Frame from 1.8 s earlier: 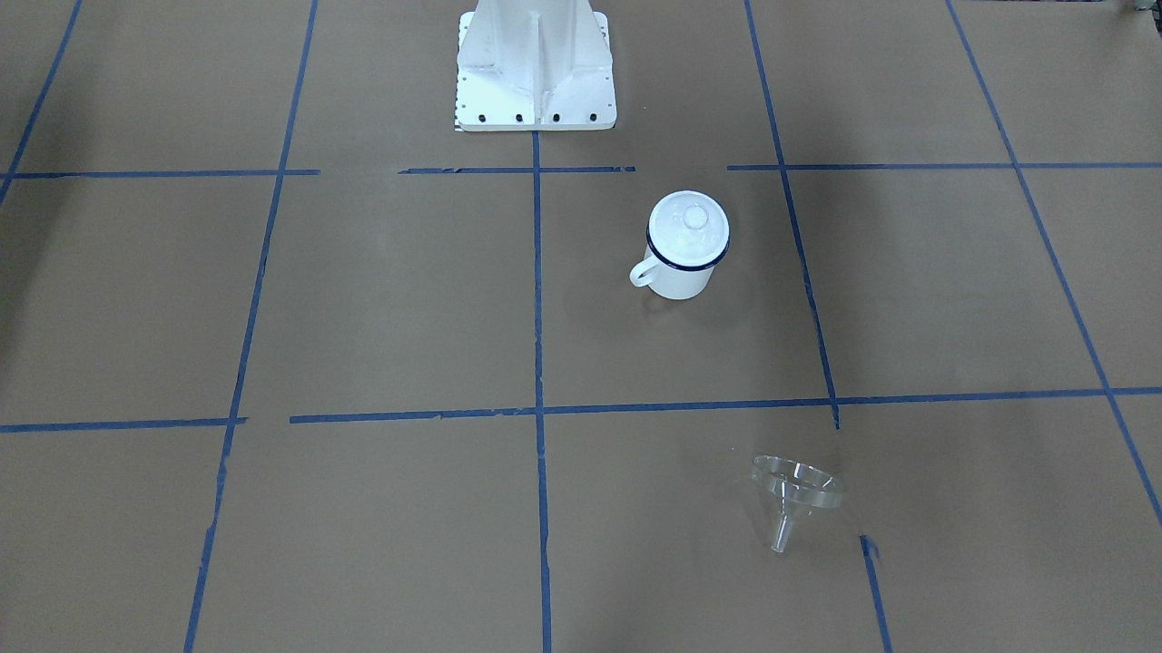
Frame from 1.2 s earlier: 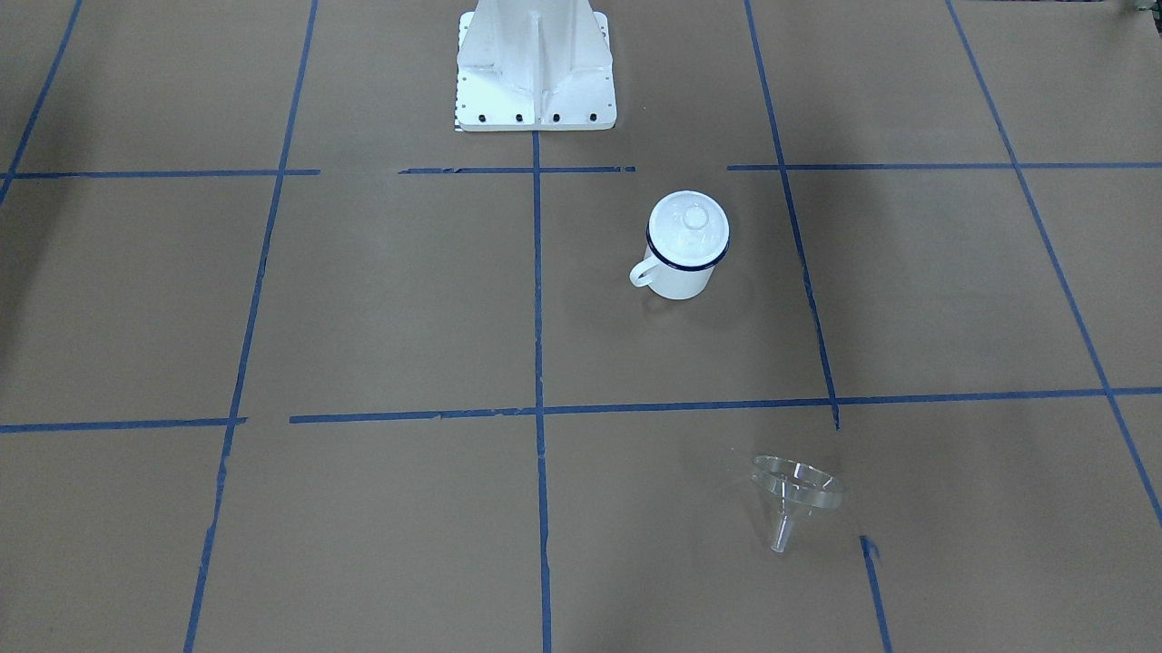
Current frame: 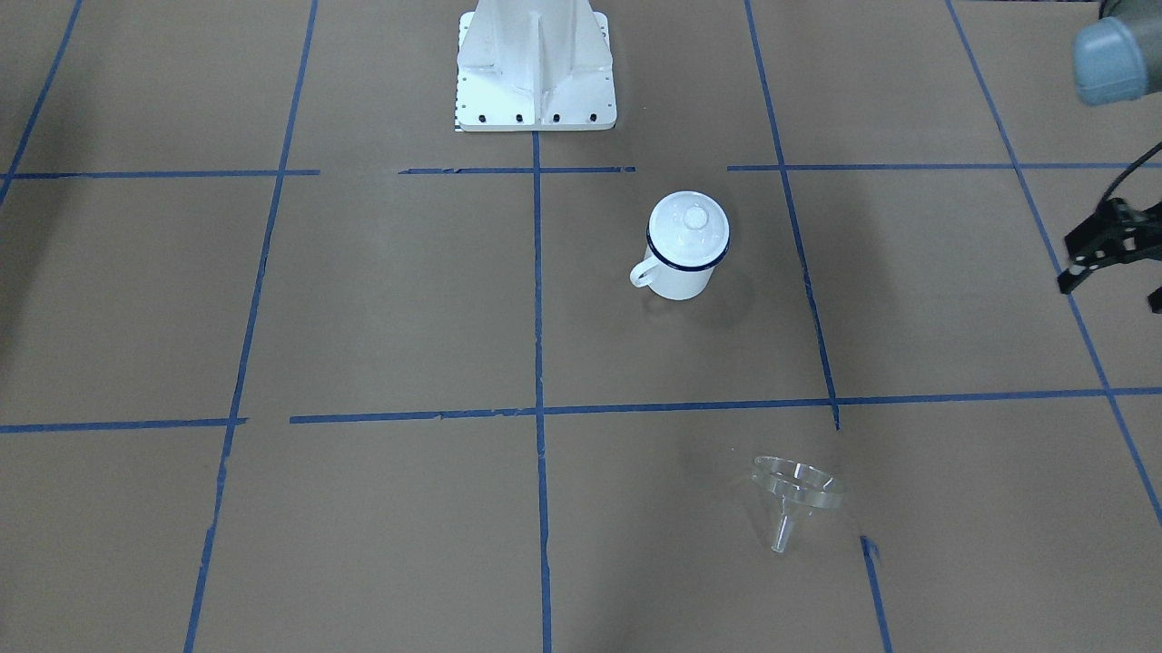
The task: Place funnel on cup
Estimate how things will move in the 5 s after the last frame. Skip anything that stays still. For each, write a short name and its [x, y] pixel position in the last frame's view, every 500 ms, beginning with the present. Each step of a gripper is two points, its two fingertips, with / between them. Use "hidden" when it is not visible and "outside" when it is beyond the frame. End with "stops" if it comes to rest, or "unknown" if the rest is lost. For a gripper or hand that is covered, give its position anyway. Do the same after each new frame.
robot's left gripper: [1149, 305]/[1064, 287] [880, 293]/[810, 288] [763, 247]/[698, 247] [725, 205]/[661, 207] [725, 211]/[672, 216] [726, 215]/[674, 219] [720, 218]/[671, 222] [713, 220]/[671, 224] [709, 221]/[677, 224] stops

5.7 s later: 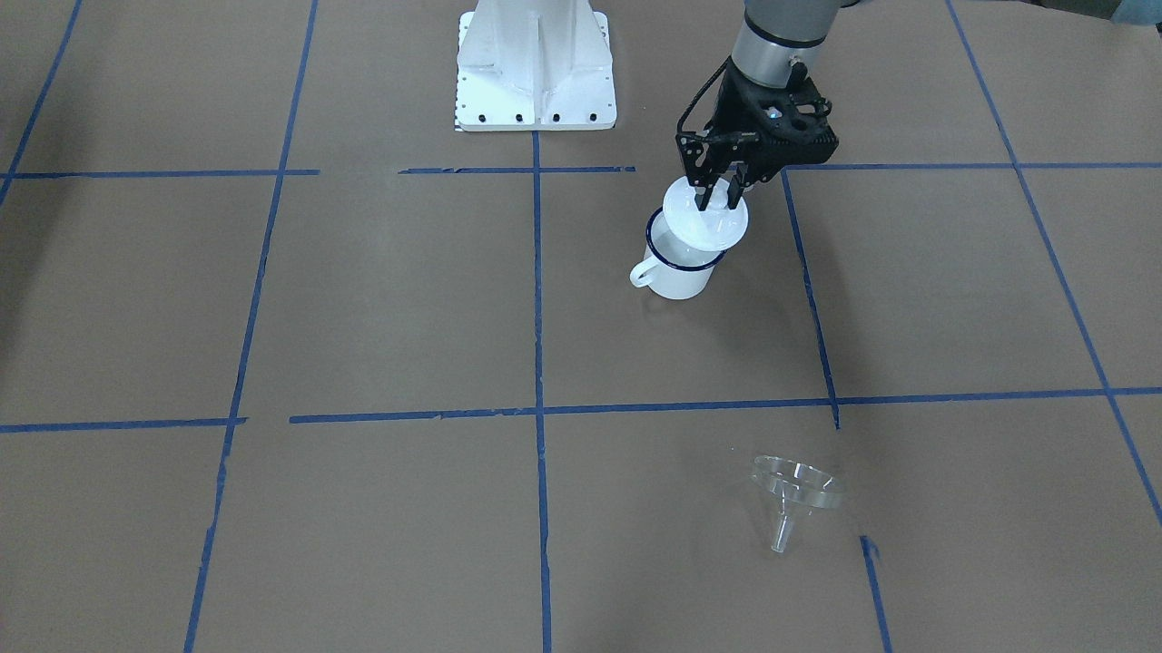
white round lid: [704, 214] [727, 223] [750, 232] [768, 239] stops
clear funnel: [793, 495] [793, 495] [793, 495] [793, 495] [793, 495] [793, 495] [793, 495] [793, 495] [793, 495] [806, 500] [817, 476]
robot's left gripper: [728, 207]/[702, 208] [791, 184]/[765, 185] [794, 216]/[772, 217] [784, 233]/[763, 235] [789, 227]/[752, 228] [818, 228]/[760, 226] [820, 280]/[779, 291] [776, 403]/[766, 429] [795, 460]/[795, 493] [810, 491]/[811, 507] [834, 513]/[835, 515]

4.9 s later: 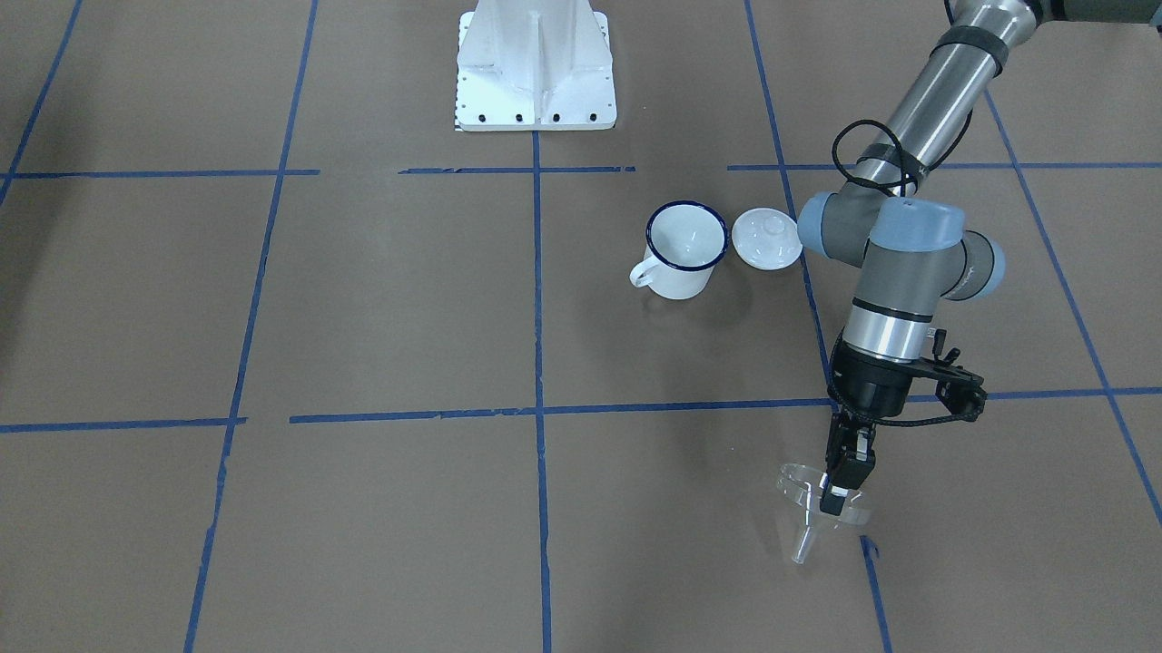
clear funnel: [819, 504] [811, 408] [803, 311] [791, 236] [773, 191] [739, 206] [705, 222] [691, 227] stops
robot's left gripper: [829, 510]/[829, 512] [824, 491]/[824, 493] [806, 342]/[806, 343] [764, 207]/[762, 209] [732, 209]/[729, 211] [682, 241]/[680, 242] [665, 237]/[663, 238] [662, 237]/[660, 239] [663, 239]/[658, 241] [692, 221]/[642, 244] [859, 254]/[787, 261]

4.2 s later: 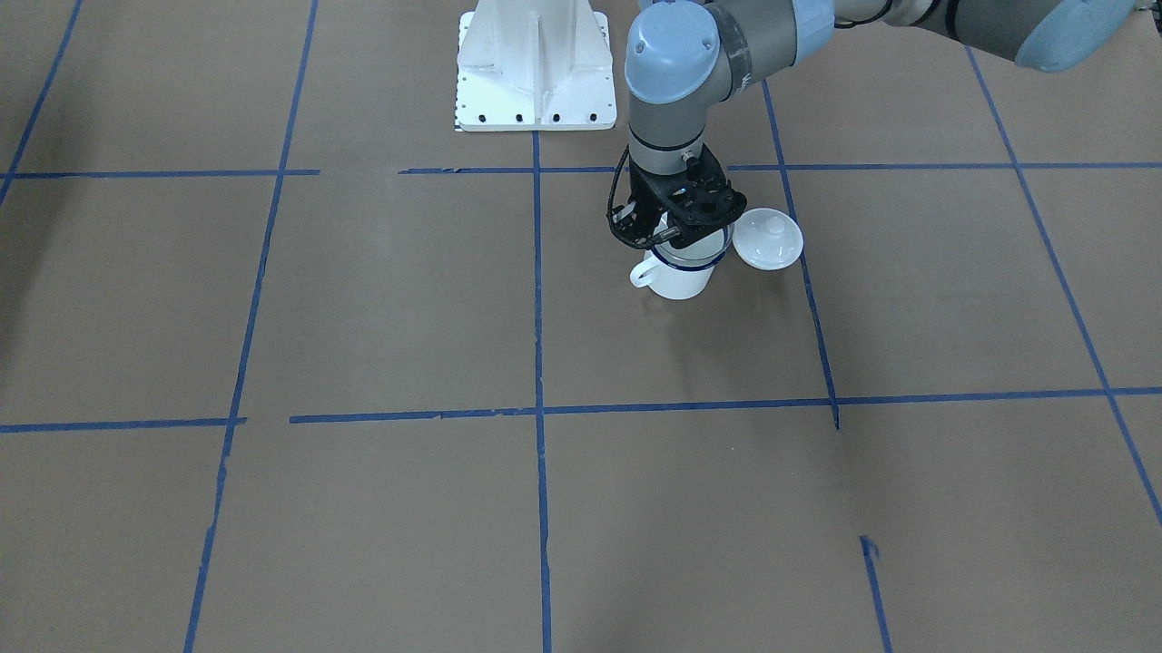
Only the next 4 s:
robot's left gripper: [670, 234]/[650, 244] [721, 222]/[660, 243] [947, 261]/[871, 261] outside/[1155, 237] outside outside stops

